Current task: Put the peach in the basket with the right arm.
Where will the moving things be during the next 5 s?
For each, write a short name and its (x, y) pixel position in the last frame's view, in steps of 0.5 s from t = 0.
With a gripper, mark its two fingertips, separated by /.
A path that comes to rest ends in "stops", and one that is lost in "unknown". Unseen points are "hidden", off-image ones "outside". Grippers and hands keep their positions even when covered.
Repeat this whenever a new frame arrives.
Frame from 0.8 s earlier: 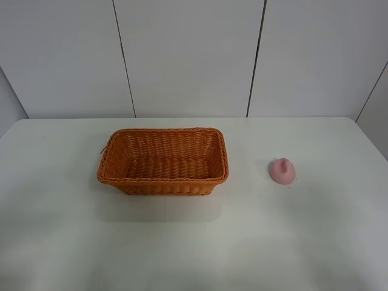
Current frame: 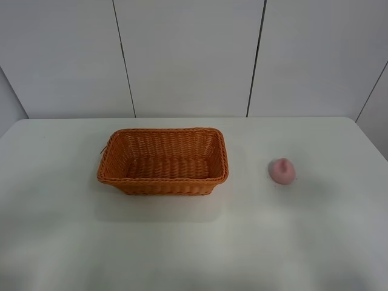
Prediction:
pink peach: (283, 172) (283, 172) (283, 172) (283, 172) (284, 171) (287, 153) (292, 106) (245, 124) (193, 148) (172, 161) (169, 165)
black gripper: outside (298, 149)/(340, 147) (284, 150)/(323, 148) (269, 162)/(304, 160) (273, 172)/(293, 169) (281, 155)/(286, 152) (285, 109)/(290, 105) (238, 126)/(243, 122) (186, 148)/(191, 145) (160, 148)/(181, 138) (164, 126)/(198, 113)

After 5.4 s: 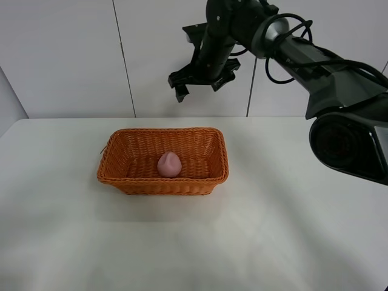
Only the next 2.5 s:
black gripper: (180, 101)/(215, 90) (255, 87)/(291, 83) (290, 86)/(328, 85) (298, 89)/(339, 87) outside outside

